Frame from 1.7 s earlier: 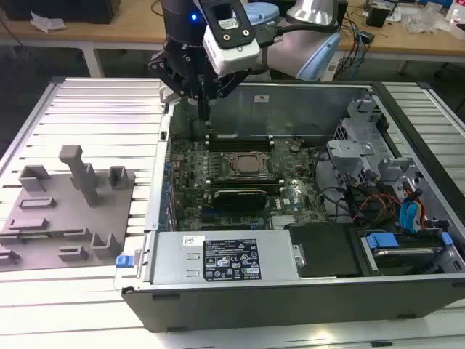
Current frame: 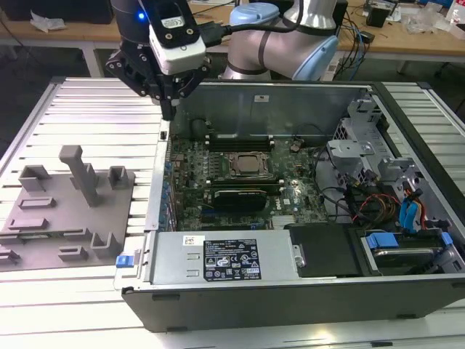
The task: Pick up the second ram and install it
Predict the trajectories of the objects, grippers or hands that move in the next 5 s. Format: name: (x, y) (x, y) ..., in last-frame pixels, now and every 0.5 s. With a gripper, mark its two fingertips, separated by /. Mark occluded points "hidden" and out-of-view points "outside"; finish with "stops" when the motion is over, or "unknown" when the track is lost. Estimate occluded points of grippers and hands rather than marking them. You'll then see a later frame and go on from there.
black robot gripper: (166, 120)/(171, 119) (159, 120)/(165, 119) (153, 120)/(158, 119) (143, 120)/(148, 119) (133, 120)/(138, 119) (127, 120)/(132, 119) (120, 120)/(125, 119) (112, 120)/(117, 119) (104, 120)/(109, 119) (95, 120)/(100, 119) (87, 120)/(93, 120)

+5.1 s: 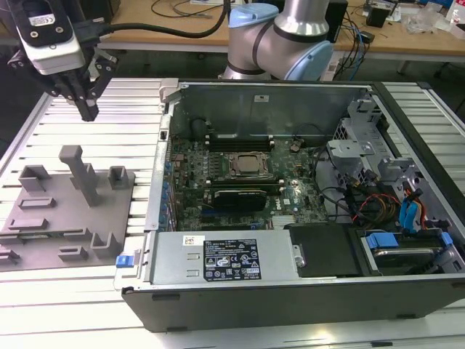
black robot gripper: (86, 120)/(92, 120) (78, 120)/(84, 120) (70, 120)/(76, 120) (62, 120)/(68, 120) (54, 120)/(60, 120) (47, 121)/(53, 121) (39, 121)/(45, 121) (32, 122)/(38, 122) (24, 124)/(30, 124) (19, 126)/(25, 126) outside

